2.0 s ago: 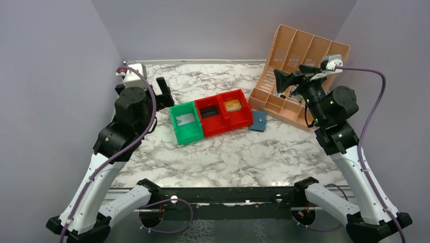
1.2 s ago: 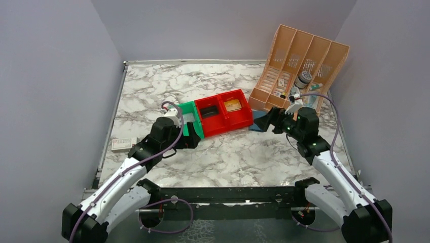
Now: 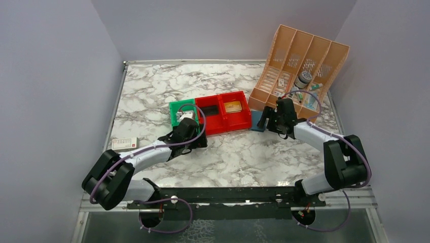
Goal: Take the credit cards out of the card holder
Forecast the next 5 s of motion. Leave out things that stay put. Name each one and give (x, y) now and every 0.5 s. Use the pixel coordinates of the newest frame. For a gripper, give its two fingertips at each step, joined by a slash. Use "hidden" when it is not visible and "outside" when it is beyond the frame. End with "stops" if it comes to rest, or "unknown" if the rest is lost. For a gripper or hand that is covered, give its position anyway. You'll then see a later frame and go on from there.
blue card holder: (258, 121) (258, 121) (259, 121) (257, 132) (257, 132) (256, 136) (254, 142) (247, 152) (237, 161) (231, 166) (231, 166)
robot's left gripper: (189, 141)/(206, 140) (184, 137)/(202, 136) (187, 138)/(204, 136) (189, 138)/(206, 137) (191, 138)/(207, 138) (189, 139)/(206, 139) (189, 139)/(206, 139) (190, 139)/(207, 140) (193, 139)/(209, 140) (203, 142)/(218, 143) (208, 151)/(220, 151)
robot's right gripper: (259, 124)/(272, 129) (260, 118)/(273, 122) (262, 121)/(267, 123) (262, 133)/(264, 134) (256, 132)/(265, 134) (258, 127)/(270, 130) (259, 137)/(264, 138) (249, 145)/(253, 144) (233, 159)/(238, 158) (234, 154)/(240, 152) (233, 166)/(238, 163)

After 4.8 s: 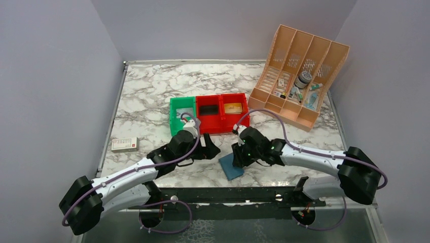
robot's left gripper: (207, 149)/(219, 149) (209, 152)/(221, 152) (210, 158)/(222, 158) (218, 163)/(230, 165) (219, 161)/(230, 162) (220, 161)/(231, 161) (216, 161)/(231, 162) (204, 155)/(222, 155) (200, 156)/(217, 156) (210, 160)/(226, 162) (214, 160)/(229, 162)
robot's right gripper: (233, 164)/(238, 162) (231, 164)/(236, 161) (232, 162)/(236, 160) (234, 160)/(235, 160) (244, 151)/(245, 151) (245, 155)/(248, 155) (244, 150)/(245, 150) (234, 154)/(235, 154) (231, 153)/(231, 152) (248, 158)/(248, 158) (246, 158)/(247, 158)

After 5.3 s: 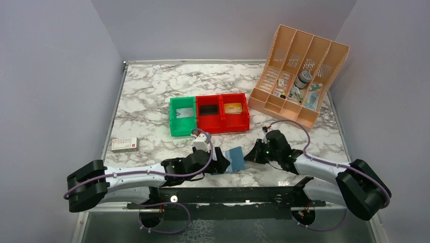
robot's left gripper: (215, 161)/(229, 162) (215, 163)/(229, 163) (222, 164)/(233, 164) (239, 161)/(246, 163) (243, 164)/(249, 166) (228, 160)/(234, 162) (206, 157)/(214, 158) (200, 158)/(208, 158) (199, 158)/(207, 158) (201, 158)/(209, 158) (218, 161)/(227, 163)
robot's right gripper: (245, 158)/(246, 158) (245, 158)/(246, 158) (245, 159)/(245, 159) (246, 155)/(249, 155) (247, 147)/(251, 147) (237, 149)/(240, 149) (222, 163)/(227, 160) (218, 164)/(230, 158) (217, 163)/(232, 156) (223, 161)/(230, 159) (230, 157)/(234, 157)

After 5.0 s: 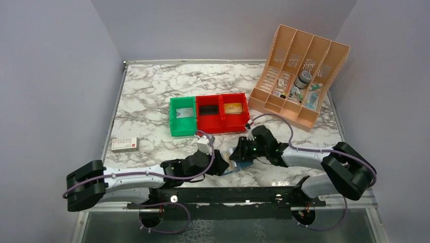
robot's left gripper: (220, 162)/(228, 164) (229, 163)/(238, 166) (226, 160)/(237, 162) (228, 161)/(239, 162) (235, 165)/(247, 168) (243, 162)/(253, 165) (246, 163)/(255, 167) (248, 165)/(256, 168) (237, 161)/(246, 164) (239, 162)/(246, 165) (250, 166)/(252, 167)
robot's right gripper: (230, 157)/(234, 158) (232, 156)/(235, 157) (233, 157)/(236, 159) (235, 160)/(237, 162) (235, 159)/(238, 161) (235, 155)/(240, 158) (240, 144)/(245, 145) (239, 155)/(241, 155) (243, 155)/(246, 155) (244, 155)/(248, 154) (248, 150)/(252, 150)

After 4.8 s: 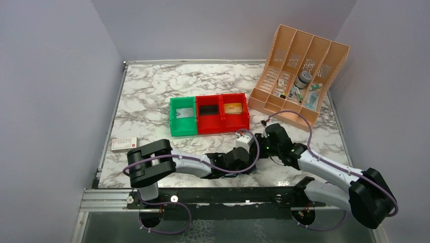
blue card holder: (238, 164) (238, 164) (238, 164) (238, 164) (237, 164) (235, 164) (234, 164) (232, 164) (232, 164) stops
robot's left gripper: (252, 164)/(254, 165) (249, 166)/(252, 167) (238, 161)/(245, 164) (215, 160)/(223, 161) (207, 160)/(217, 160) (201, 161)/(217, 160) stops
robot's right gripper: (247, 152)/(251, 152) (241, 154)/(244, 154) (240, 159)/(244, 158) (236, 158)/(243, 156) (228, 163)/(239, 158) (223, 163)/(235, 158) (223, 162)/(233, 157) (221, 160)/(229, 157) (218, 161)/(230, 156) (215, 160)/(227, 154) (215, 160)/(226, 155)

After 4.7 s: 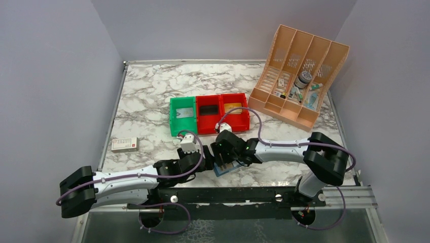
robot's left gripper: (198, 159)/(214, 158) (201, 159)/(216, 159) (202, 160)/(217, 160) (201, 160)/(216, 161) (200, 161)/(215, 162) (201, 161)/(216, 161) (211, 159)/(224, 161) (219, 160)/(229, 161) (227, 159)/(238, 161) (237, 154)/(248, 157) (235, 136)/(247, 137)
robot's right gripper: (215, 160)/(227, 155) (215, 160)/(225, 155) (215, 159)/(225, 155) (215, 158)/(226, 154) (214, 159)/(226, 155) (212, 156)/(222, 152) (213, 154)/(221, 152) (213, 154)/(221, 152) (218, 153)/(230, 151) (231, 137)/(242, 137) (234, 137)/(238, 137)

